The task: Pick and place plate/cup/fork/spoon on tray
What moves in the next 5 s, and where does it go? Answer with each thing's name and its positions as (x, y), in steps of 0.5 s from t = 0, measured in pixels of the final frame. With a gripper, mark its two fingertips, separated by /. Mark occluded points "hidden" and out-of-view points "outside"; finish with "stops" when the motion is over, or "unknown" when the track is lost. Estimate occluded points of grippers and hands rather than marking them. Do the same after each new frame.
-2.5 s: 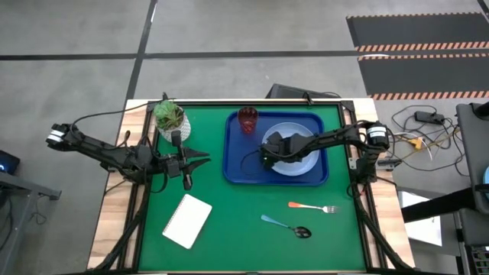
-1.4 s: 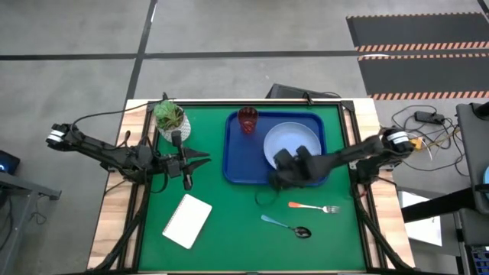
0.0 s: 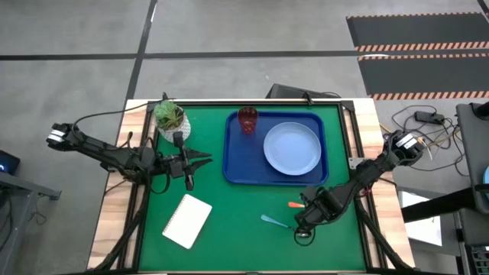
fork with orange handle: (314, 207) (314, 207) (314, 207) (314, 207) (309, 206) (296, 197) (285, 184) (276, 176) (268, 175) (261, 174) (258, 172)
robot's left gripper: (210, 155)/(211, 158) (210, 155)/(211, 158) (210, 155)/(211, 158) (210, 155)/(211, 158) (210, 155)/(211, 158) (210, 155)/(210, 157) (223, 169)/(223, 172) (239, 182)/(239, 185) (252, 184)/(252, 194) (253, 176)/(255, 184) (254, 180)/(254, 181)
robot's right gripper: (312, 213)/(312, 213) (312, 212)/(317, 208) (313, 212)/(317, 206) (315, 209)/(315, 209) (307, 209)/(307, 208) (294, 195)/(294, 195) (285, 184)/(285, 184) (276, 168)/(276, 168) (264, 172)/(264, 172) (261, 172)/(261, 172) (258, 169)/(258, 169)

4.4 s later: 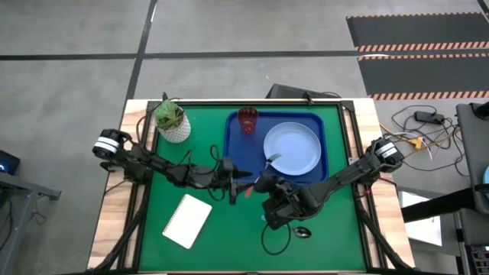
fork with orange handle: (262, 175) (258, 172) (259, 173) (254, 167) (246, 162) (246, 162) (247, 168) (248, 169) (248, 167) (249, 167) (253, 161)
robot's left gripper: (253, 175)/(254, 184) (254, 178)/(255, 183) (254, 180)/(254, 180) (252, 176)/(252, 176) (243, 166)/(243, 166) (244, 169)/(244, 169) (245, 174)/(245, 174) (246, 174)/(246, 174) (247, 170)/(247, 170) (248, 169)/(248, 169) (247, 167)/(248, 174)
robot's right gripper: (262, 172)/(262, 172) (258, 169)/(258, 169) (259, 169)/(258, 168) (261, 166)/(258, 165) (264, 163)/(265, 160) (268, 167)/(269, 164) (258, 168)/(260, 162) (251, 167)/(253, 159) (249, 164)/(250, 158) (249, 162)/(249, 162) (249, 157)/(249, 157)

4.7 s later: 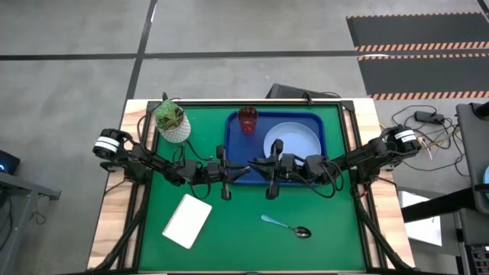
fork with orange handle: (249, 167) (256, 157) (259, 149) (246, 150) (239, 159) stops
robot's left gripper: (248, 168)/(248, 170) (243, 167)/(244, 176) (215, 148)/(218, 157) (202, 140)/(207, 149) (188, 134)/(193, 142) (184, 133)/(188, 141) (185, 133)/(189, 142) (185, 133)/(189, 142) (207, 140)/(208, 143) (228, 153)/(228, 153) (236, 153)/(236, 153)
robot's right gripper: (249, 161)/(249, 161) (253, 150)/(253, 150) (254, 143)/(254, 143) (240, 141)/(240, 141) (233, 153)/(233, 153) (236, 148)/(236, 148) (237, 147)/(238, 147) (236, 146)/(239, 146) (242, 160)/(244, 157) (266, 185)/(267, 183) (280, 188)/(281, 186)

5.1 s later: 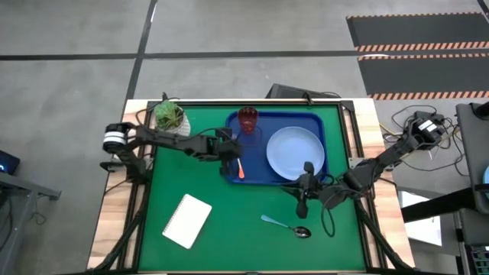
robot's left gripper: (236, 151)/(236, 151) (237, 148)/(237, 148) (237, 149)/(238, 149) (237, 149)/(237, 149) (235, 151)/(235, 151) (240, 150)/(240, 150) (244, 147)/(244, 147) (244, 148)/(244, 148) (246, 148)/(246, 148) (245, 150)/(245, 150) (248, 160)/(248, 160)
robot's right gripper: (281, 188)/(281, 186) (283, 189)/(283, 187) (283, 189)/(283, 187) (283, 190)/(283, 188) (283, 191)/(283, 188) (283, 191)/(283, 188) (283, 190)/(283, 188) (283, 190)/(283, 188) (283, 190)/(283, 188) (284, 189)/(285, 188) (291, 172)/(293, 171)

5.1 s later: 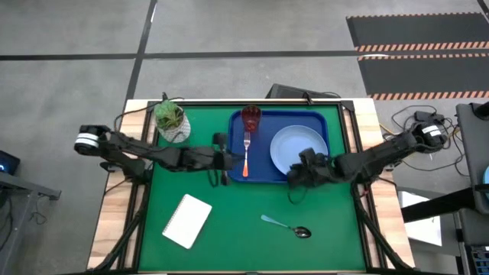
spoon with blue handle: (287, 226) (287, 226) (287, 226) (287, 226) (287, 226) (287, 226) (287, 226) (282, 224) (273, 214) (268, 203) (268, 196)
robot's left gripper: (246, 157)/(246, 157) (230, 142)/(230, 142) (228, 144)/(228, 144) (228, 143)/(228, 143) (228, 144)/(228, 144) (227, 144)/(227, 144) (227, 144)/(227, 144) (227, 144)/(227, 144) (227, 144)/(227, 144) (233, 163)/(233, 163) (246, 184)/(246, 184)
robot's right gripper: (290, 167)/(291, 166) (296, 146)/(297, 145) (297, 143)/(299, 142) (290, 137)/(292, 136) (281, 174)/(282, 173) (302, 234)/(309, 233) (303, 238)/(311, 237) (297, 230)/(303, 230) (291, 219)/(291, 219) (284, 203)/(284, 203) (285, 194)/(285, 194)

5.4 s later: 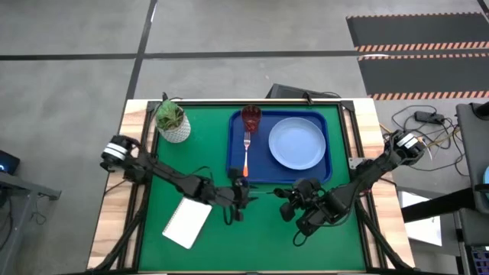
spoon with blue handle: (267, 193) (267, 193) (267, 193) (266, 192) (263, 173) (259, 155) (255, 149) (261, 147) (260, 152) stops
robot's left gripper: (258, 190)/(258, 198) (266, 193)/(267, 201) (268, 192)/(268, 195) (268, 194)/(268, 194) (266, 175)/(266, 175) (261, 151)/(261, 152) (259, 147)/(259, 147) (266, 146)/(266, 146) (262, 149)/(262, 149) stops
robot's right gripper: (283, 191)/(283, 191) (283, 191)/(283, 191) (283, 191)/(283, 191) (282, 187)/(284, 185) (292, 174)/(297, 168) (310, 171)/(314, 164) (317, 173)/(320, 167) stops

